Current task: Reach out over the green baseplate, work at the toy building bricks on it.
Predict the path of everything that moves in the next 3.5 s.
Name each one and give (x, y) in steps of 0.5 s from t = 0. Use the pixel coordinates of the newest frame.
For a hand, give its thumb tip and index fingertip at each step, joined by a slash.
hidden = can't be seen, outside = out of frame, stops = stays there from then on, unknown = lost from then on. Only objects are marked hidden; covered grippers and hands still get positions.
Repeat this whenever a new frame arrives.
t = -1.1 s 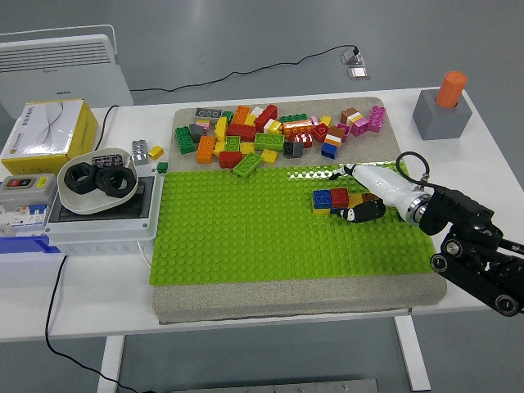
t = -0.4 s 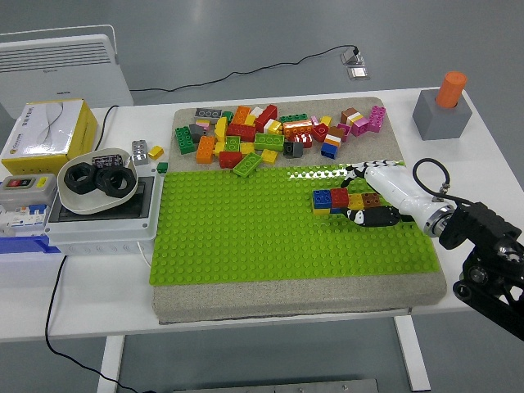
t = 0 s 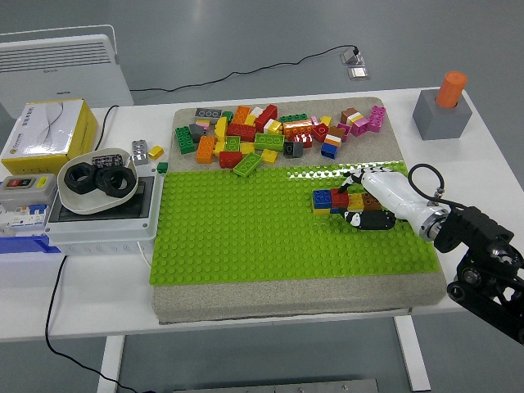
white and black robot hand: (341, 212)/(340, 192) (338, 212)/(338, 193) (338, 214)/(337, 195) (341, 209)/(340, 191) (357, 180)/(356, 162) (403, 143)/(401, 126) (410, 138)/(406, 134) (409, 156)/(401, 139)

